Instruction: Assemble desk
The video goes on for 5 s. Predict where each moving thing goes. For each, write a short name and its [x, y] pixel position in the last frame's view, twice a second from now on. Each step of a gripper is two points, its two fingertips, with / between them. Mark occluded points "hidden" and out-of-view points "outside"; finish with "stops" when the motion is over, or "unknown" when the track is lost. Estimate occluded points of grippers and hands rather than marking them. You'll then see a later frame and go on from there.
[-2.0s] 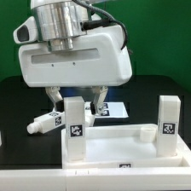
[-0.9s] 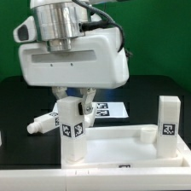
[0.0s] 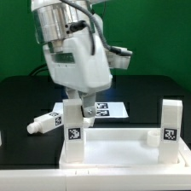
white desk leg: [74, 131] [74, 131] [74, 131] [75, 131] [75, 131] [71, 130] [70, 131] [70, 131] [70, 131] [72, 131] [73, 130]
white desk leg: [170, 132] [170, 132] [170, 132] [172, 131] [172, 131] [170, 131] [167, 132] [167, 132] [167, 132] [169, 131] [171, 127]
gripper: [77, 111]/[88, 116] [66, 113]/[96, 114] [61, 115]/[100, 112] [68, 114]/[85, 114] [75, 114]/[85, 117] [77, 112]/[77, 116] [77, 112]/[80, 117] [71, 110]/[93, 115] [50, 116]/[89, 114] [57, 116]/[79, 115] [62, 113]/[72, 115]

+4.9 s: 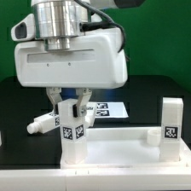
white desk top: [124, 152] [124, 147] [133, 145] [137, 145] [140, 144] stops
white desk leg: [73, 131] [70, 128] [80, 129] [85, 129] [88, 129] stops
white desk leg: [171, 130] [167, 118] [176, 116] [181, 115] [185, 115] stops
gripper: [63, 114]/[75, 116] [61, 112]/[67, 115] [75, 111]/[69, 115] [87, 111]/[79, 116] [78, 107]/[63, 116] [76, 97]/[64, 106] [102, 84]/[99, 90] [109, 83]/[110, 90] [119, 97]/[120, 103] [117, 105]/[114, 110] [134, 120]/[134, 132]

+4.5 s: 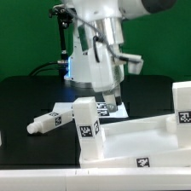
white desk top: [140, 144] [140, 143] [140, 141] [140, 139] [142, 134] [144, 127] [144, 120] [145, 112] [125, 113] [106, 113] [109, 123]
white desk leg: [88, 129] [89, 128] [89, 127] [94, 127] [115, 128] [138, 119] [162, 103] [187, 87] [166, 86] [145, 85] [150, 93]
white desk leg: [185, 115] [184, 114] [184, 112] [184, 109] [187, 100] [175, 90] [154, 79] [132, 67] [103, 68] [74, 69] [72, 74]
gripper: [117, 105]/[114, 110] [134, 120]/[134, 132] [132, 119]/[135, 133] [133, 125]/[134, 127] [125, 118]/[127, 119] [122, 115]/[124, 115] [117, 111]/[120, 111] [108, 114]/[110, 113] [99, 116]/[100, 115] [98, 127]/[98, 125] [110, 138]/[110, 137]

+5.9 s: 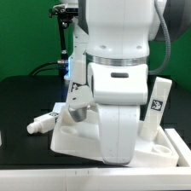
white desk top: [114, 138] [121, 142] [117, 147] [115, 150] stops
white desk leg: [156, 108] [161, 112] [157, 113] [155, 113] stops
white desk leg: [77, 89] [83, 95] [79, 106] [76, 111] stops
gripper: [110, 156]/[110, 154] [121, 162]/[120, 160] [118, 162]/[117, 154] [109, 121]/[115, 108] [95, 104]/[118, 96] [82, 79]/[114, 76] [79, 71]/[114, 70] [79, 63]/[109, 63] [80, 80]/[107, 80] [81, 92]/[107, 94] [77, 108]/[101, 110]

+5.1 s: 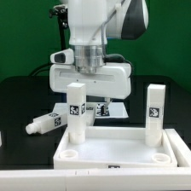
white desk leg: [89, 115] [89, 115] [90, 115] [92, 115] [92, 115] [92, 115] [92, 115] [89, 113] [73, 94] [68, 90] [54, 92]
gripper: [77, 110]/[101, 113] [77, 110]/[101, 113] [86, 111]/[91, 112] [90, 111]/[90, 111] [88, 103]/[100, 103] [73, 109]/[98, 110] [77, 112]/[99, 114] [83, 112]/[94, 113] [61, 90]/[72, 89] [55, 89]/[64, 86] [39, 96]/[45, 92]

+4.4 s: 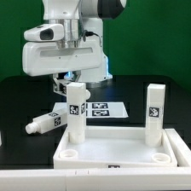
white desk leg: [71, 90] [57, 92] [40, 97] [24, 103] [19, 105] [21, 106] [23, 109] [25, 112] stops
gripper: [60, 90]/[70, 88] [39, 97]/[45, 92] [31, 103]/[33, 98] [19, 108]/[16, 103] [14, 111]/[9, 107] [17, 112]/[11, 108] [19, 115]/[8, 106] [17, 105]/[14, 91] [13, 103]/[23, 88] [8, 103]/[33, 92] [8, 103]/[36, 95]

